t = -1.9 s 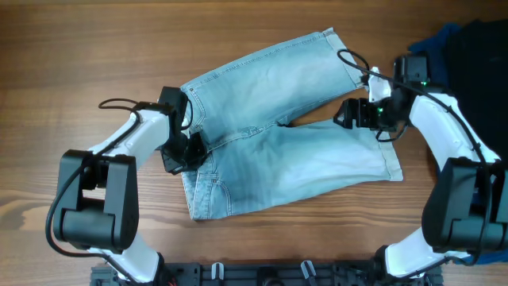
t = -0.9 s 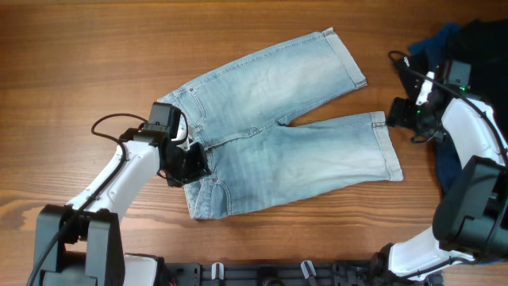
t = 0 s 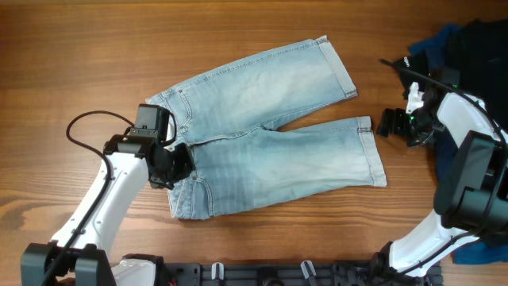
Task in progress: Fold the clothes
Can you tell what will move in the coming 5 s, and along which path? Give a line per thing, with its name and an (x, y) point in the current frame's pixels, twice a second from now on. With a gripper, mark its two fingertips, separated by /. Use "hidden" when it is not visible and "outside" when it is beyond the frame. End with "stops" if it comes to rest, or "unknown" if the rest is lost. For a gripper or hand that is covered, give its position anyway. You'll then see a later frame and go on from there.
robot's left gripper: (187, 171)/(187, 171) (187, 171)/(187, 171) (187, 171)/(187, 171) (187, 171)/(187, 171) (187, 172)/(187, 171) (186, 173)/(186, 173) (164, 189)/(171, 185) (164, 144)/(164, 144) (185, 153)/(185, 153) (181, 102)/(181, 102) (177, 113)/(177, 113)
robot's right gripper: (378, 132)/(410, 140) (368, 127)/(399, 132) (375, 130)/(410, 135) (369, 130)/(402, 135) (369, 129)/(402, 134) (367, 129)/(402, 129) (367, 126)/(402, 126) (352, 106)/(385, 111) (345, 131)/(356, 135) (331, 81)/(339, 82) (333, 108)/(333, 108)

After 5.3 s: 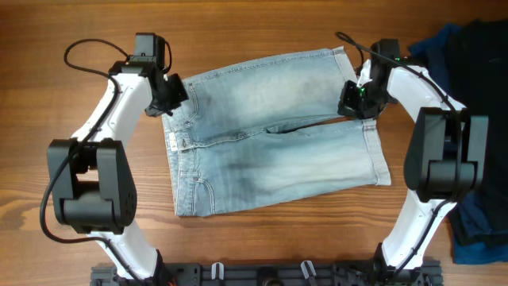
light blue denim shorts: (270, 133) (272, 128) (267, 124) (265, 123) (267, 119) (268, 116) (267, 122) stops
robot's left gripper: (175, 102)/(175, 102) (176, 85)/(176, 85) (165, 68)/(169, 66) (184, 156)/(185, 156) (186, 164)/(186, 164) (186, 129)/(186, 129) (187, 135)/(187, 135) (170, 144)/(171, 144) (170, 156)/(172, 155) stops
robot's right gripper: (341, 113)/(341, 113) (359, 112)/(363, 114) (353, 110)/(367, 113) (327, 148)/(327, 148) (330, 125)/(342, 131) (339, 177)/(339, 177) (348, 159)/(349, 159) (353, 177)/(358, 179) (356, 201)/(368, 219) (353, 200)/(361, 221) (354, 196)/(361, 217)

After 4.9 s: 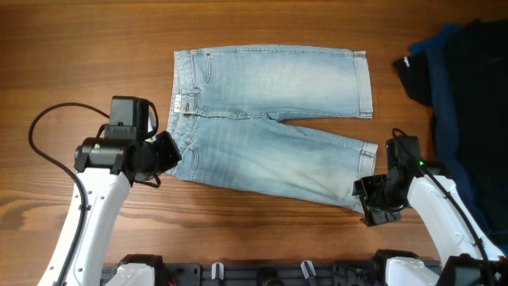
light blue denim shorts: (268, 122) (268, 123) (268, 123) (268, 123) (268, 123) (268, 123) (264, 130) (265, 126) (261, 110) (253, 105) (248, 103)
robot's left gripper: (169, 159)/(174, 156) (168, 161)/(174, 158) (172, 175)/(183, 167) (167, 173)/(178, 162) (152, 177)/(163, 162) (166, 171)/(169, 167) (169, 185)/(169, 185) (162, 182)/(162, 182) (153, 118)/(154, 118) (144, 107)/(145, 107) (140, 89)/(157, 74)
robot's right gripper: (354, 197)/(361, 218) (355, 210)/(355, 211) (355, 209)/(355, 210) (355, 209)/(355, 210) (355, 209)/(355, 210) (355, 209)/(355, 210) (365, 193)/(366, 194) (387, 142)/(388, 143) (371, 83)/(371, 84) (346, 64)/(347, 65) (311, 37)/(340, 51)

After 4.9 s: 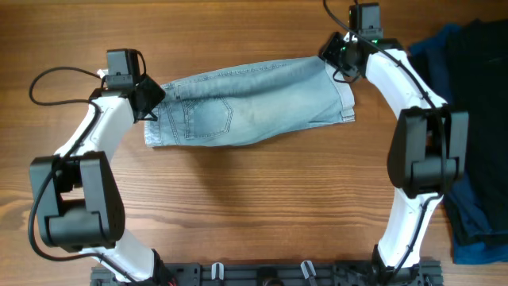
light blue denim shorts: (249, 104) (247, 101) (246, 100) (247, 100) (248, 104) (249, 107) (249, 107) (249, 107) (258, 109) (267, 111) (259, 109)
robot's left gripper: (145, 102)/(155, 93) (153, 82)/(154, 81) (161, 84)/(161, 84) (156, 125)/(156, 125) (152, 108)/(152, 108) (169, 72)/(169, 72) (175, 89)/(176, 88) (160, 103)/(184, 93) (161, 102)/(181, 94) (251, 103)/(251, 103) (271, 138)/(271, 138)
robot's right gripper: (320, 49)/(334, 59) (327, 67)/(328, 67) (330, 126)/(331, 126) (331, 105)/(331, 105) (338, 135)/(338, 135) (326, 63)/(327, 63) (334, 60)/(342, 60) (343, 113)/(360, 114) (337, 118)/(337, 118) (362, 113)/(363, 113) (335, 96)/(336, 96)

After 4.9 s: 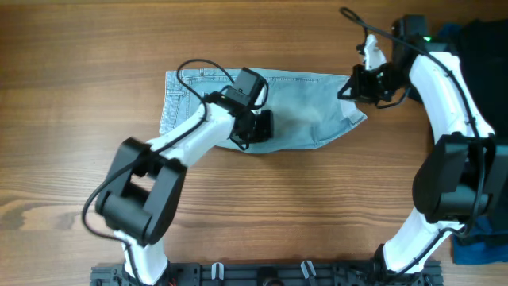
light blue denim shorts: (260, 110) (246, 106) (223, 108) (219, 110) stops
robot's left gripper: (269, 134)/(269, 134) (252, 113)/(252, 113) (160, 109)/(160, 109) (131, 122)/(131, 121) (131, 122)/(131, 121) (153, 91)/(153, 91) (199, 126)/(199, 126) (190, 131)/(193, 130) stops
robot's right gripper: (340, 95)/(341, 95) (309, 74)/(310, 74) (230, 80)/(231, 80) (205, 91)/(206, 91) (185, 106)/(204, 96) (234, 91)/(267, 83) (280, 95)/(315, 92) (273, 117)/(273, 117) (258, 126)/(258, 126) (253, 133)/(253, 133) (247, 130)/(247, 131)

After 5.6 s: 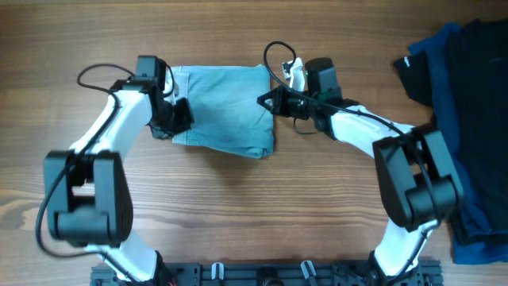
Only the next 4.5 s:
light blue denim shorts: (219, 110) (219, 110) (219, 110) (215, 114) (192, 101) (176, 91) (176, 91) (176, 91) (177, 91) (172, 93)
robot's left gripper: (189, 128)/(189, 128) (187, 60)/(187, 60) (199, 57)/(199, 57) (251, 137)/(251, 137) (162, 119)/(162, 119) (187, 78)/(187, 78) (232, 98)/(251, 95) (224, 92)/(246, 89) (226, 107)/(227, 107) (209, 115)/(233, 115)
robot's right gripper: (259, 100)/(259, 100) (321, 68)/(342, 83) (325, 67)/(348, 82) stops

